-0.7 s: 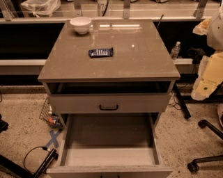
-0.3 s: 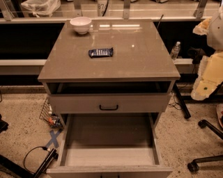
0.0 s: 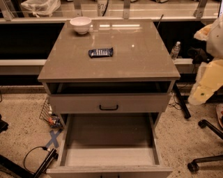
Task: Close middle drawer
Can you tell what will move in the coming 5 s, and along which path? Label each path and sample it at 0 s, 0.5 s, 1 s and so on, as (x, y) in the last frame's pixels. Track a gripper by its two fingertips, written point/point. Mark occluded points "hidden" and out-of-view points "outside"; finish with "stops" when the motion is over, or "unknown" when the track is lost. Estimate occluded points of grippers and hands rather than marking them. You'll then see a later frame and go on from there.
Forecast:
robot gripper: (194, 37)/(190, 102) (200, 68)/(190, 131) (200, 89)/(184, 150) (196, 106)/(176, 164) (193, 123)/(169, 177) (184, 132)/(165, 176) (176, 155)/(164, 177) (171, 172)/(164, 177) outside outside outside

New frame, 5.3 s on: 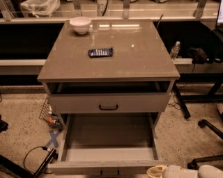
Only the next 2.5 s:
gray drawer with black handle: (109, 146) (109, 140) (109, 134) (109, 129) (109, 124) (109, 119)
robot gripper: (147, 171)/(148, 174) (143, 162)/(144, 165) (140, 154)/(140, 156) (137, 146)/(137, 149) (135, 140)/(135, 143) (133, 134)/(133, 137)

